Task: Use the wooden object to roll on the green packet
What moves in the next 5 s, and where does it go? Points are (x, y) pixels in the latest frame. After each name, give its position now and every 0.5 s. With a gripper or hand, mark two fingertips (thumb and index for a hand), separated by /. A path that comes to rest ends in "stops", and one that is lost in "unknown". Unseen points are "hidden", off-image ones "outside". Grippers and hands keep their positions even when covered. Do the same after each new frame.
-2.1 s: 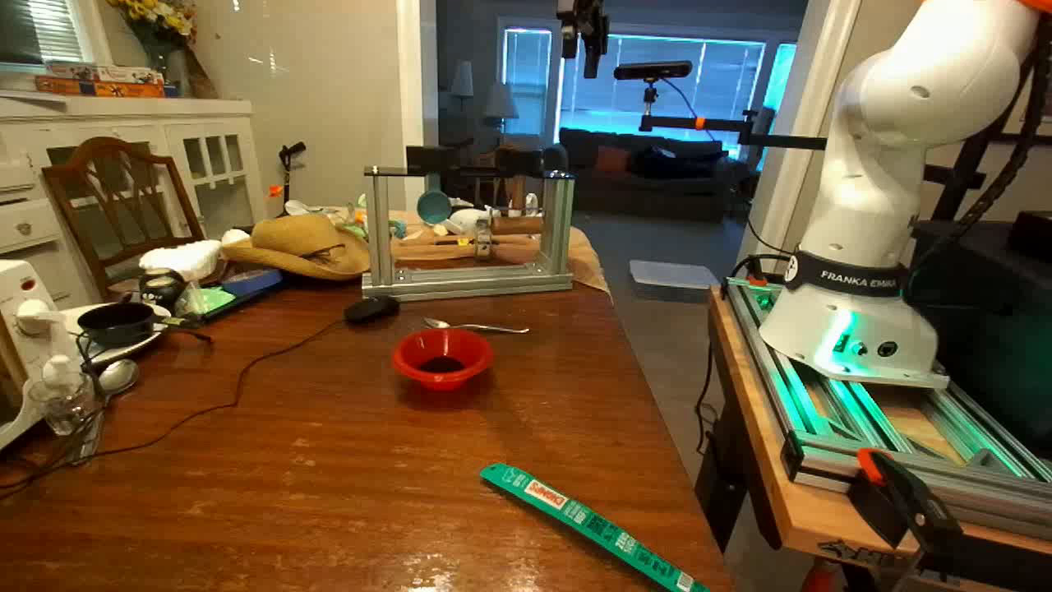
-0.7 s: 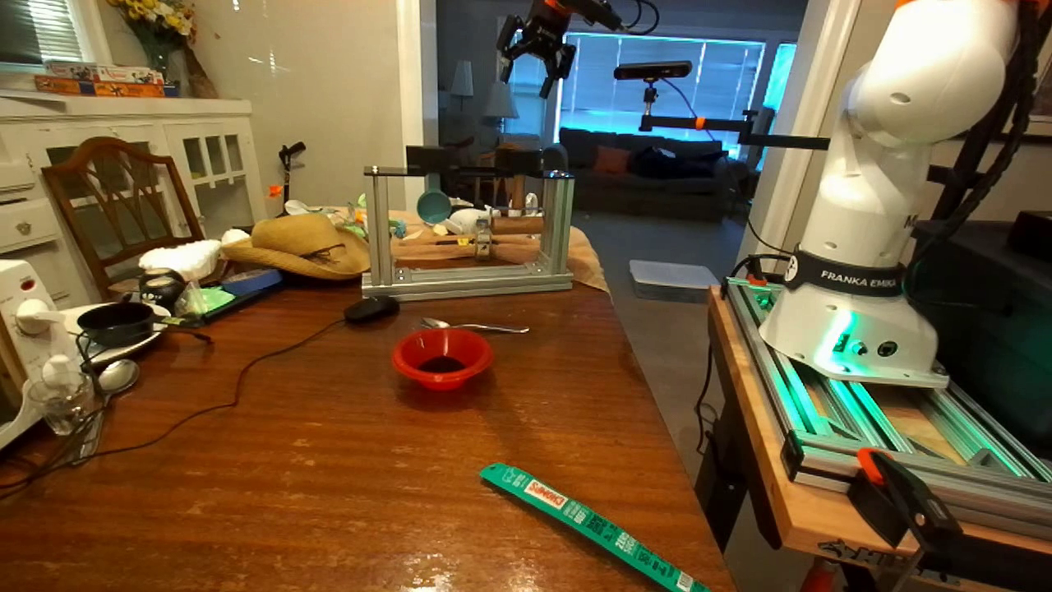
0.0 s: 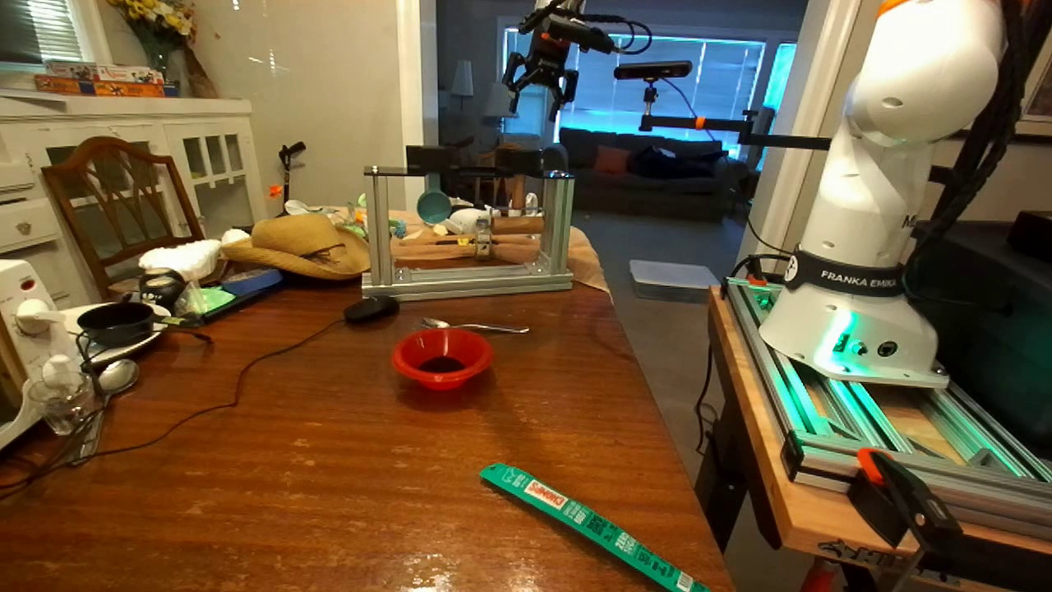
gripper: (551, 121)/(514, 113) (551, 135)/(516, 130) (547, 140)/(512, 135) (547, 138)/(509, 132) (546, 138)/(508, 133) (546, 138)/(508, 133) (545, 145)/(508, 141) stops

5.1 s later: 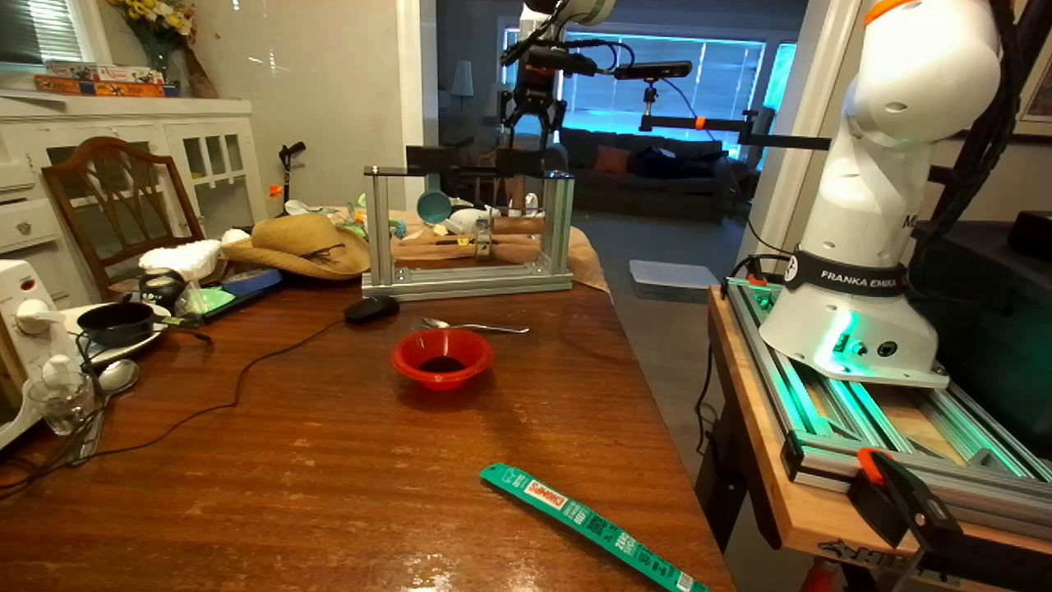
wooden roller with black grip: (518, 192) (518, 192) (518, 192) (518, 192) (518, 192) (518, 192) (518, 192) (518, 192) (519, 189) (526, 177) (537, 180)

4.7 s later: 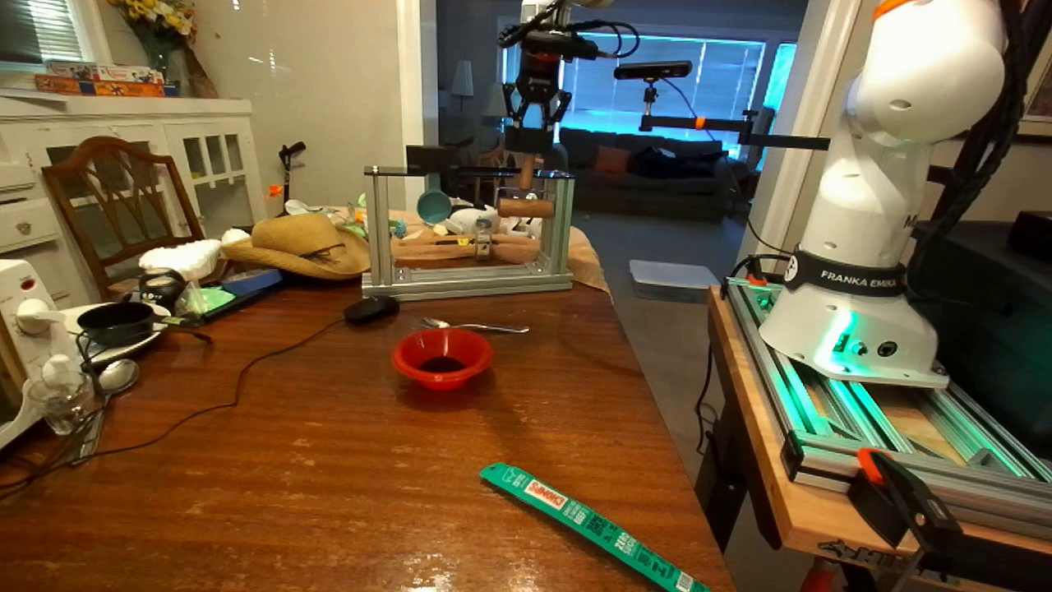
wooden roller with black grip: (528, 173) (542, 188) (555, 224) (559, 263) (562, 286) (562, 293) (565, 310) (575, 347) (587, 390) (599, 432) (599, 458)
gripper: (541, 144)/(521, 143) (555, 156)/(534, 155) (571, 190)/(549, 190) (573, 231)/(550, 233) (576, 254)/(552, 258) (577, 256)/(553, 260) (579, 266)/(556, 273) (575, 287)/(553, 296) (593, 323)/(572, 339) (603, 356)/(585, 377) (605, 380)/(586, 403)

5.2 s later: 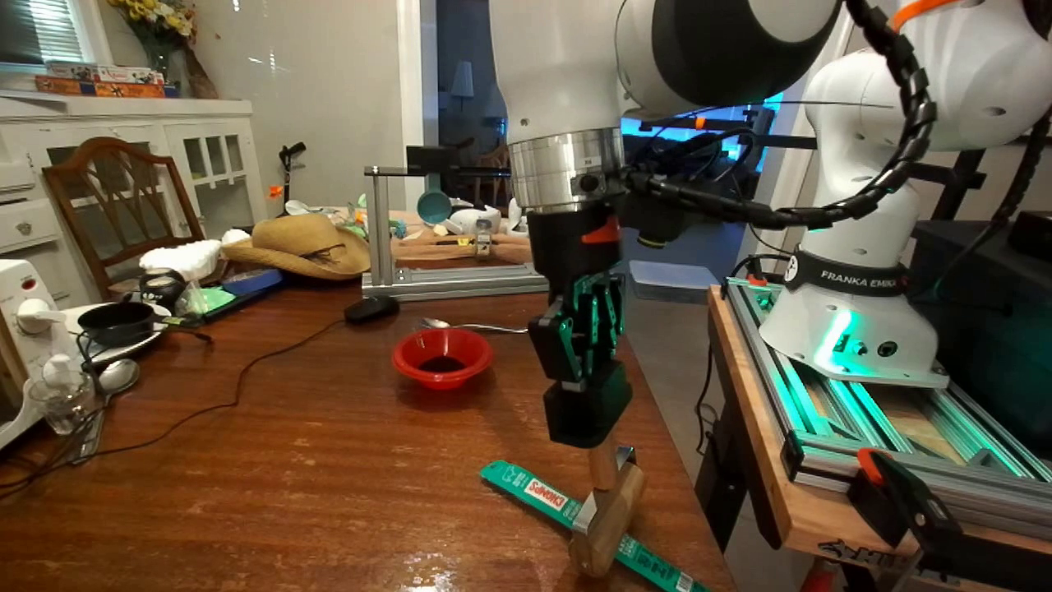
wooden roller with black grip: (598, 467) (583, 466) (564, 463) (516, 444) (477, 417) (466, 410) (487, 428) (515, 447) (547, 474) (592, 508) (601, 515)
green snack packet: (592, 529) (590, 530) (585, 531) (557, 529) (533, 519) (518, 507) (521, 508) (533, 513) (536, 518) (575, 529) (591, 533)
gripper: (602, 385)/(585, 409) (593, 394)/(577, 418) (567, 388)/(548, 409) (524, 372)/(499, 389) (487, 348)/(459, 361) (475, 344)/(449, 357) (496, 360)/(470, 376) (520, 374)/(494, 395) (549, 397)/(526, 423) (589, 424)/(568, 455) (600, 432)/(580, 462)

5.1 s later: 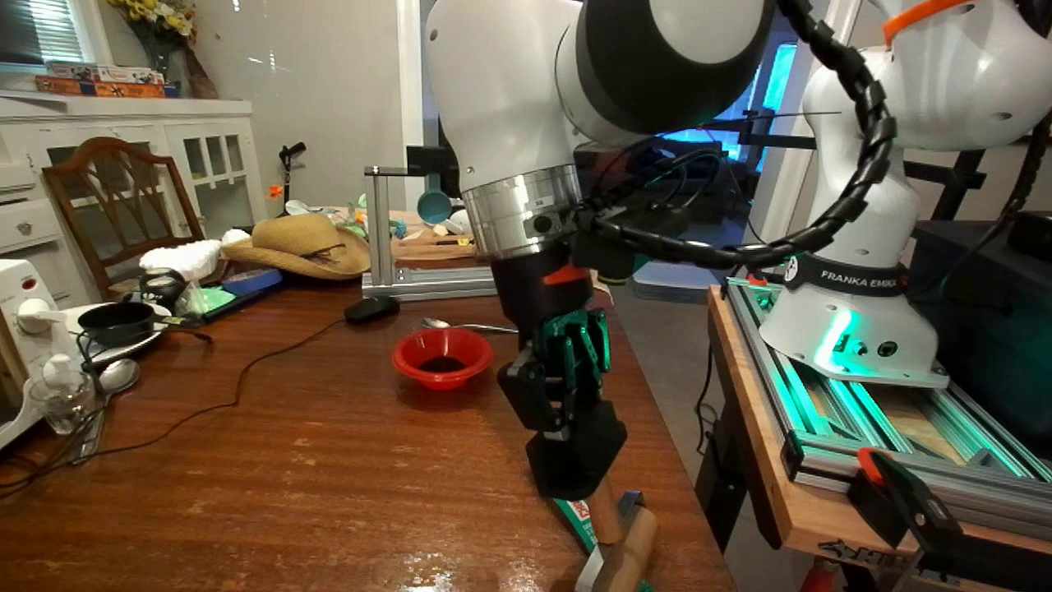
wooden roller with black grip: (598, 513) (555, 474) (515, 439) (489, 419) (480, 418) (479, 374) (478, 331) (483, 282) (512, 223) (531, 197) (537, 180)
gripper: (593, 428)/(573, 456) (555, 399)/(531, 421) (519, 368)/(492, 386) (495, 352)/(469, 367) (489, 352)/(461, 368) (486, 345)/(457, 363) (490, 305)/(457, 319) (507, 224)/(473, 227) (534, 177)/(503, 175) (551, 154)/(525, 151) (557, 142)/(534, 138)

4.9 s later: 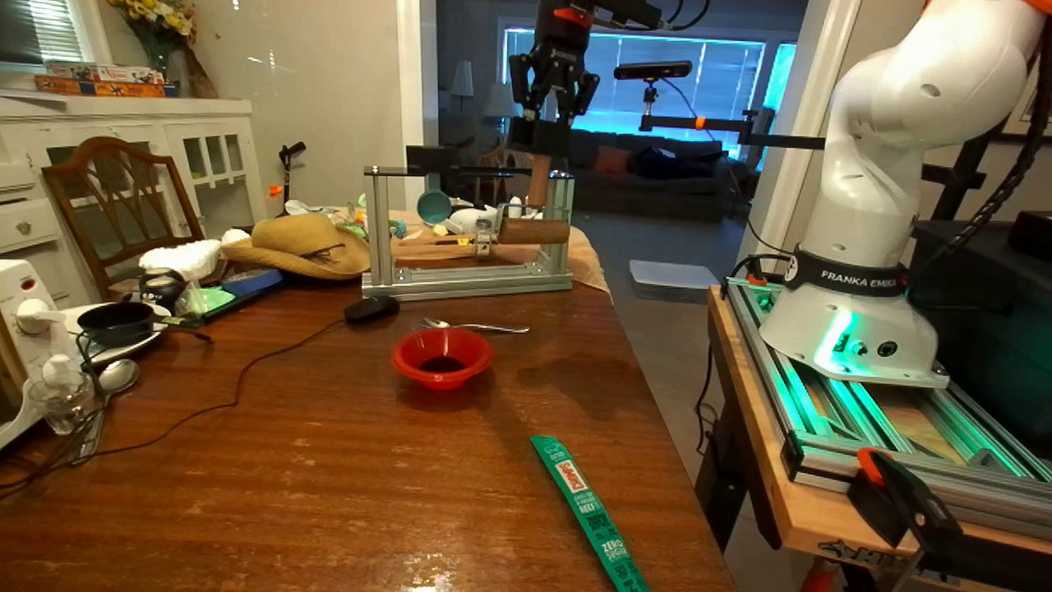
wooden roller with black grip: (537, 183) (537, 175) (534, 181) (527, 185) (521, 188) stops
human hand: outside outside (1050, 196)/(1047, 187) (1041, 203)/(1032, 198) (1030, 207)/(1018, 202) outside outside outside outside outside outside
gripper: (557, 145)/(533, 141) (557, 139)/(535, 135) (553, 148)/(531, 145) (544, 154)/(522, 151) (537, 160)/(516, 157) stops

